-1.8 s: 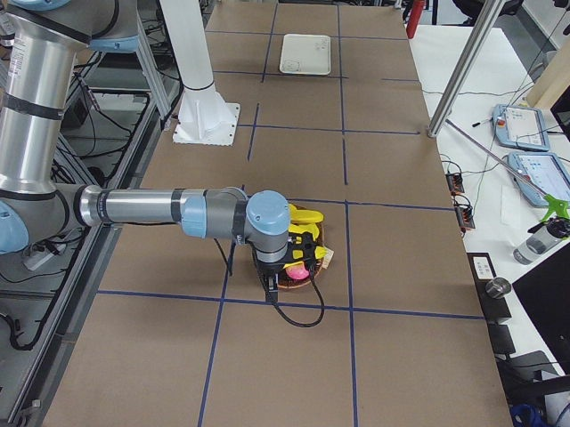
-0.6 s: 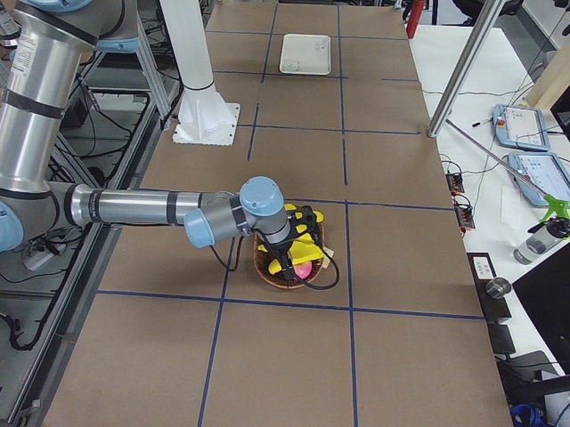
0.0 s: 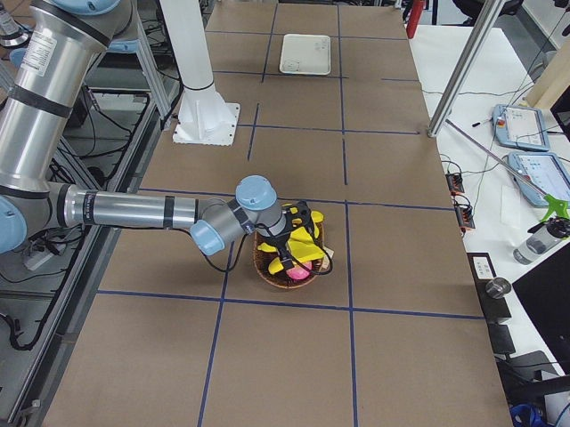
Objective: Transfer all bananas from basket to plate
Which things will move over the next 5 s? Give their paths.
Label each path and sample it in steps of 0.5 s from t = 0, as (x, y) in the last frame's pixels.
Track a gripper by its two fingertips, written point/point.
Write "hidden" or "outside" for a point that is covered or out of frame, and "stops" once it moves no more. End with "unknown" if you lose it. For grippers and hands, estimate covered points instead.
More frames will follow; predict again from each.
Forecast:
yellow banana: (299, 256) (299, 256) (299, 256) (299, 257) (299, 258) (298, 260) (298, 258) (304, 239) (311, 205) (317, 168) (321, 134)
robot's left gripper: outside outside outside outside outside outside outside outside/(298, 2) outside/(308, 2) outside/(318, 1) outside/(322, 5)
robot's right gripper: (284, 241)/(291, 265) (284, 252)/(291, 274) (283, 252)/(291, 273) (280, 257)/(287, 275) (279, 264)/(284, 276) (280, 265)/(284, 275) (278, 269)/(282, 279) (282, 250)/(286, 259) (294, 220)/(299, 229) (305, 182)/(309, 191) (303, 132)/(305, 141)

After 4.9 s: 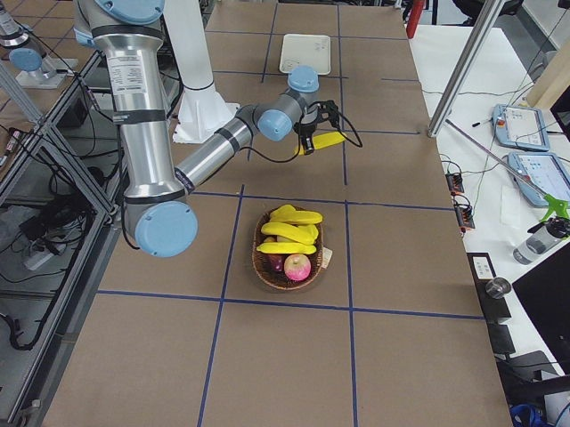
yellow banana: (322, 141) (316, 117) (310, 94) (312, 85) (312, 80) (312, 76) (311, 75) (311, 75) (311, 75) (311, 73) (313, 60)
robot's left gripper: outside/(321, 3) (330, 13)/(327, 19) (329, 42)/(329, 45) (322, 55)/(322, 56) (320, 61)/(321, 61) (315, 71)/(317, 70) (313, 76)/(314, 76) (314, 79)/(314, 79) (314, 79)/(314, 79) (315, 78)/(316, 78) (319, 67)/(321, 68)
robot's right gripper: (304, 145)/(307, 154) (298, 109)/(299, 117) (294, 93)/(294, 101) (297, 86)/(297, 94) (299, 79)/(299, 87) (297, 76)/(297, 84) (296, 75)/(296, 84) (296, 75)/(296, 84) (295, 68)/(295, 86) (292, 66)/(293, 87) (298, 82)/(297, 102)

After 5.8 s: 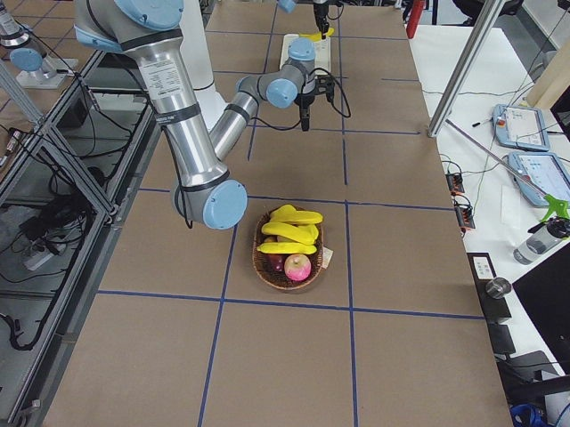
yellow banana: (297, 217) (297, 217) (297, 217) (297, 217) (297, 217) (297, 217) (297, 217) (297, 216) (297, 214) (296, 209) (296, 204)
robot's left gripper: (321, 37)/(323, 40) (317, 31)/(319, 33) (316, 34)/(318, 37) (318, 25)/(323, 29) stops
robot's right gripper: (304, 112)/(305, 130) (303, 136)/(308, 155) (302, 153)/(310, 172) (292, 167)/(301, 186) (286, 185)/(292, 205) (287, 198)/(291, 214) (286, 208)/(291, 221) (288, 211)/(293, 222) (290, 214)/(294, 224) (290, 213)/(294, 222) (292, 205)/(295, 214)

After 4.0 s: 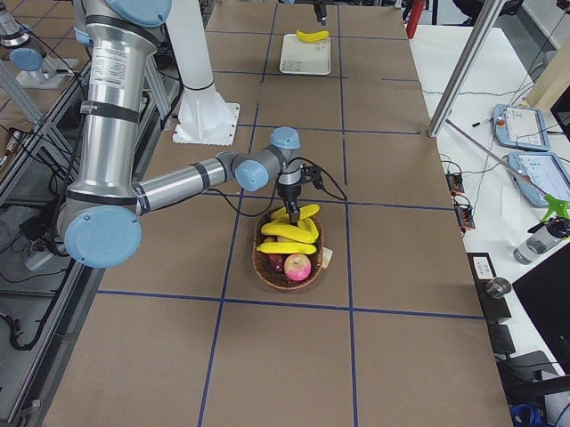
yellow banana: (297, 214) (296, 209) (296, 204) (297, 185) (301, 152) (304, 120) (306, 103) (307, 92) (307, 84) (306, 80) (305, 77)
robot's left gripper: (319, 23)/(323, 26) (319, 23)/(323, 26) (319, 23)/(323, 26) (319, 23)/(323, 26) (322, 26)/(326, 27) (329, 34)/(334, 33) (329, 44)/(335, 42) (328, 55)/(335, 51) (322, 68)/(330, 63) (317, 77)/(325, 73) (316, 80)/(322, 77)
robot's right gripper: (290, 214)/(294, 224) (290, 213)/(294, 222) (292, 204)/(295, 213) (297, 180)/(300, 189) (302, 149)/(306, 158) (301, 114)/(303, 124) (299, 98)/(300, 108) (301, 88)/(302, 97) (303, 80)/(304, 89) (301, 75)/(302, 84) (301, 74)/(302, 83)

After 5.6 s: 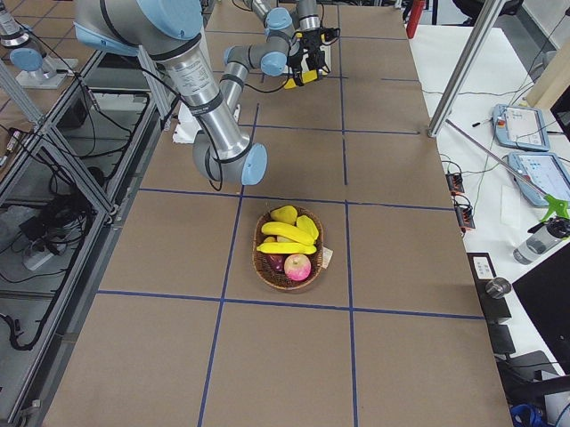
yellow banana: (303, 78) (304, 78) (305, 77) hidden (310, 41) stops
robot's left gripper: (316, 82)/(320, 81) (316, 82)/(320, 81) (319, 76)/(323, 76) (313, 58)/(315, 60) (320, 40)/(323, 43) (325, 40)/(328, 43) (325, 31)/(327, 35) (325, 23)/(329, 29) stops
robot's right gripper: (300, 71)/(302, 85) (299, 67)/(301, 85) (301, 81)/(302, 100) (304, 103)/(307, 121) (301, 114)/(306, 132) (301, 115)/(306, 132) (301, 115)/(306, 133) (296, 124)/(300, 141) (281, 146)/(285, 164) (273, 181)/(275, 200) (278, 198)/(274, 218)

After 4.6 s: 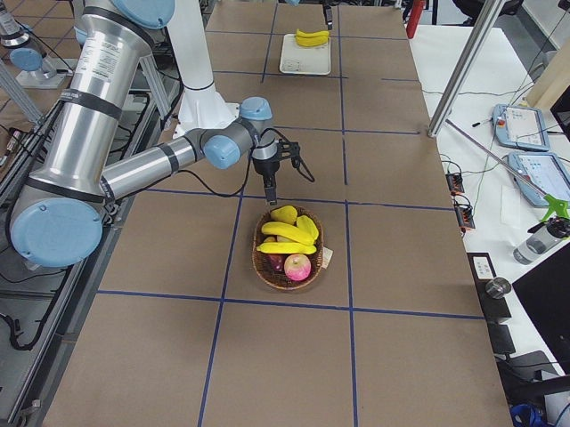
yellow banana: (289, 231) (289, 231) (289, 231) (289, 231) (289, 230) (291, 228) (292, 225) (294, 213) (298, 180) (302, 148) (305, 125)
robot's left gripper: (327, 26)/(329, 31) (327, 26)/(329, 31) (327, 25)/(329, 31) (327, 25)/(329, 30) (326, 25)/(328, 30) (326, 25)/(328, 30) (326, 26)/(328, 31) (326, 26)/(328, 31) (324, 32)/(325, 37) (326, 40)/(325, 44) (327, 50)/(328, 52)
robot's right gripper: (273, 185)/(274, 205) (279, 200)/(274, 220) (279, 211)/(272, 228) (277, 221)/(272, 236) (275, 223)/(270, 236) (274, 229)/(270, 241) (275, 231)/(273, 239) (277, 222)/(275, 229) (285, 188)/(284, 196) (293, 153)/(293, 161) (289, 116)/(289, 125)

